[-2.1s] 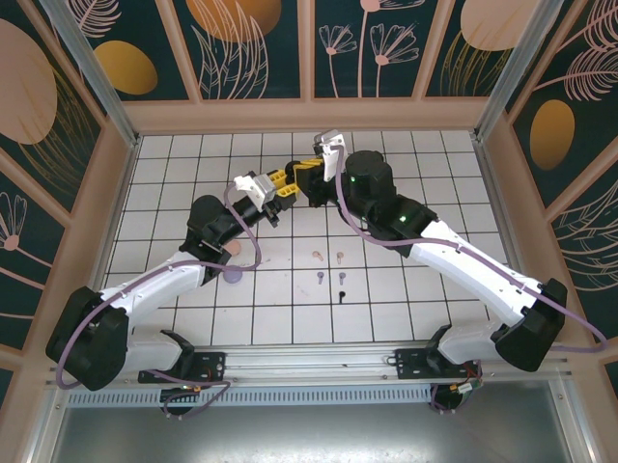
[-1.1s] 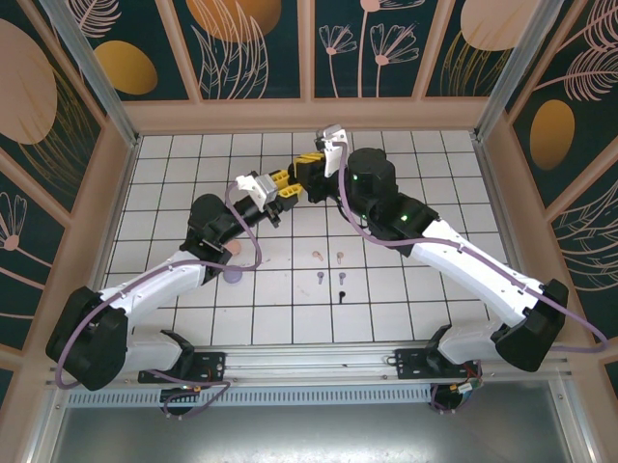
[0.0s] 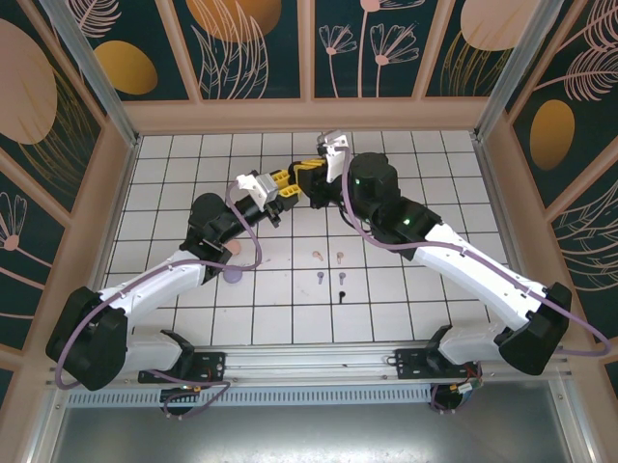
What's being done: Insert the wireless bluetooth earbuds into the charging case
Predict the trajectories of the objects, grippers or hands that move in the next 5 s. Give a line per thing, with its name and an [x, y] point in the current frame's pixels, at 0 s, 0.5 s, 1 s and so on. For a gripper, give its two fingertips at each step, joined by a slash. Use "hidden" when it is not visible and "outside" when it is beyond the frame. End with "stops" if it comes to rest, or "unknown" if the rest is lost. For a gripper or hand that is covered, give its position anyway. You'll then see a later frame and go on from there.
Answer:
black charging case: [296, 172] [295, 171] [295, 171] [296, 170] [296, 172] [294, 175] [282, 182] [276, 188] stops
black earbud: hidden hidden hidden hidden hidden [293, 175] [281, 182] [275, 188] stops
robot's left gripper: [298, 176]/[303, 182] [297, 175]/[302, 181] [295, 174]/[300, 180] [296, 173]/[301, 179] [298, 172]/[302, 178] [293, 179]/[298, 185] [283, 185]/[288, 191] [276, 192]/[281, 198] stops
robot's right gripper: [298, 168]/[302, 166] [293, 173]/[297, 171] [284, 176]/[296, 169] [281, 174]/[306, 163] [301, 147]/[330, 141] [341, 186]/[367, 191] [339, 257]/[363, 264] [335, 284]/[351, 289] [338, 293]/[353, 297] [336, 292]/[349, 295] [337, 292]/[347, 294]

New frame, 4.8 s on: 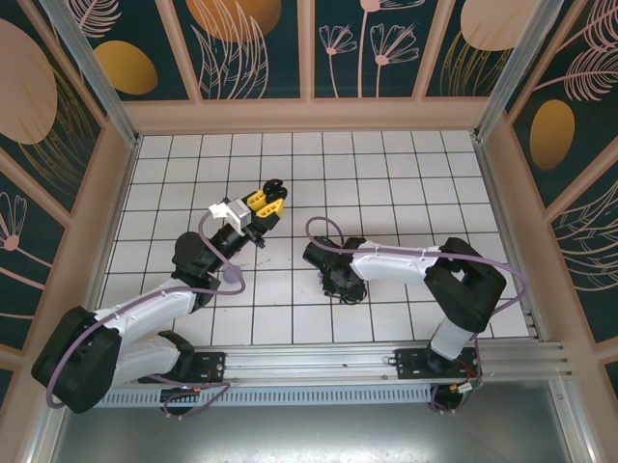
black charging case: [274, 190] [274, 190] [275, 191] [277, 182] [283, 173] [291, 175] stops
black earbud: [273, 190] [273, 190] [274, 191] [276, 182] [283, 173] [290, 175] [294, 175] [294, 175] [293, 175] hidden hidden
robot's left gripper: [275, 193]/[280, 199] [275, 194]/[281, 199] [276, 195]/[281, 200] [277, 185]/[283, 191] [285, 177]/[290, 183] [294, 180]/[299, 187] stops
robot's right gripper: [337, 292]/[348, 294] [338, 292]/[346, 294] [339, 292]/[345, 293] [339, 274]/[344, 275] [334, 181]/[339, 182] [323, 148]/[328, 149] [304, 163]/[309, 164] [300, 160]/[305, 161] [299, 162]/[304, 163] [298, 165]/[303, 165] [294, 170]/[299, 169]

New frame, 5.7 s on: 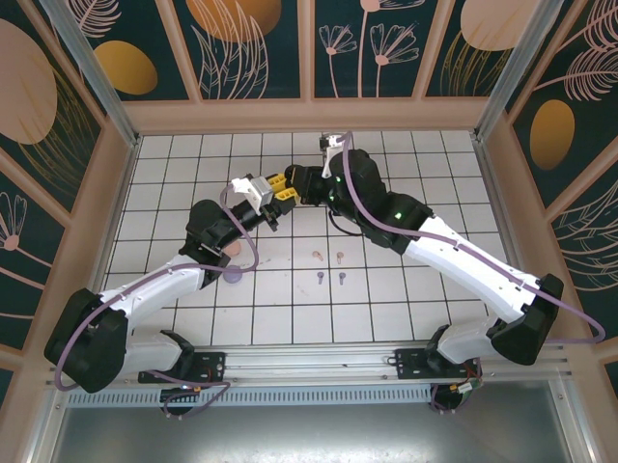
black charging case: [295, 176] [292, 171] [295, 172] [299, 177] [304, 184] [308, 190] [316, 187] [322, 186] [322, 192] [316, 199] [315, 200]
robot's left gripper: [295, 179]/[300, 185] [294, 176]/[299, 182] [295, 175]/[299, 181] [299, 181]/[304, 188] [303, 187]/[307, 193] [307, 190]/[311, 197] [307, 184]/[311, 189] [323, 189]/[327, 190] [321, 196]/[326, 194] [314, 201]/[318, 199] [306, 201]/[319, 197]
robot's right gripper: [297, 172]/[302, 172] [295, 168]/[314, 169] [300, 149]/[326, 152] [305, 145]/[311, 146] [300, 159]/[301, 159] [310, 175]/[310, 175] [350, 172]/[354, 173] [359, 208]/[378, 214] [364, 207]/[385, 213] [364, 202]/[386, 209] [366, 201]/[391, 211]

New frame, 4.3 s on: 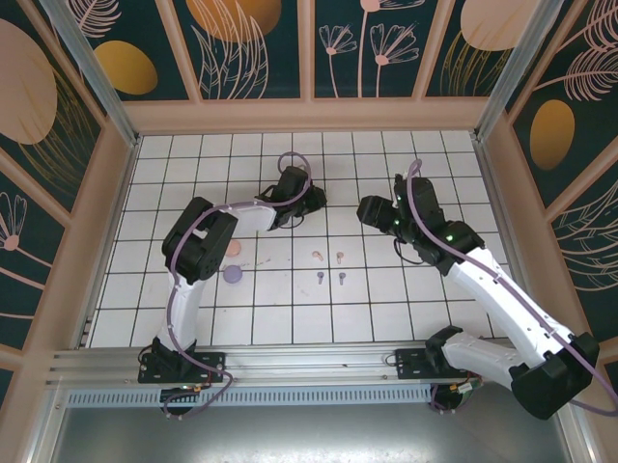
robot's left gripper: [317, 199]/[322, 197] [309, 202]/[318, 198] [295, 199]/[313, 194] [257, 162]/[289, 157] [211, 188]/[242, 175] [163, 191]/[189, 168] [139, 206]/[156, 177] [140, 210]/[154, 180] [142, 208]/[156, 178] [148, 207]/[162, 178] [152, 205]/[166, 177]
robot's right gripper: [364, 206]/[386, 213] [365, 205]/[389, 214] [365, 203]/[390, 213] [344, 229]/[369, 235] [303, 262]/[330, 265] [247, 260]/[272, 262] [228, 262]/[253, 266] [227, 266]/[251, 270] [225, 269]/[247, 271] [224, 277]/[246, 270] [227, 277]/[247, 267]

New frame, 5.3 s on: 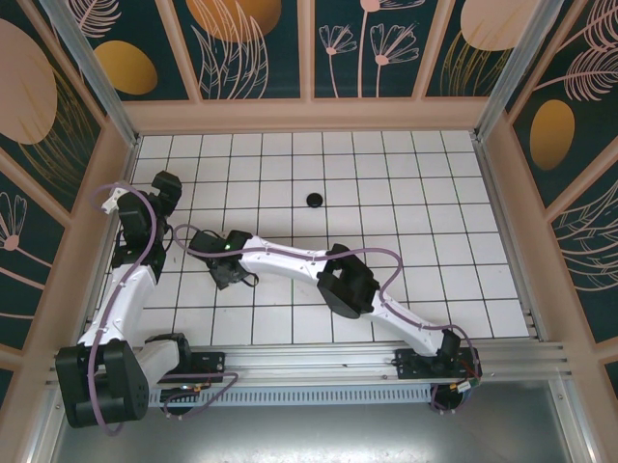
robot's left gripper: [152, 205]/[167, 177] [156, 204]/[170, 177] [156, 199]/[171, 173] [193, 200]/[208, 185] [249, 203]/[264, 200] [286, 206]/[297, 209] [301, 201]/[307, 203] [303, 197]/[308, 199] [303, 195]/[306, 197] stops
robot's right gripper: [227, 277]/[246, 266] [228, 277]/[241, 267] [245, 274]/[259, 266] [298, 198]/[314, 199] [311, 187]/[324, 194] [308, 188]/[318, 199] [303, 188]/[313, 200] stops

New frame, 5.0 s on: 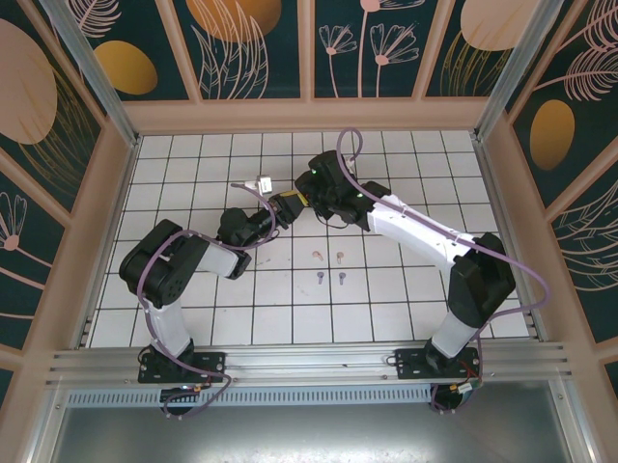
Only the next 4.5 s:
purple charging case: hidden [307, 193] [314, 195] [323, 197] [326, 199] stops
robot's left gripper: [305, 192]/[307, 193] [306, 193]/[308, 194] [312, 193]/[315, 195] [323, 198]/[324, 200] stops
robot's right gripper: [302, 184]/[311, 196] [310, 165]/[326, 185] [345, 171]/[363, 184] [333, 198]/[350, 197] [331, 201]/[347, 198] [346, 196]/[362, 197] [343, 201]/[357, 201] [332, 197]/[346, 196] [336, 193]/[349, 193] [342, 199]/[355, 199]

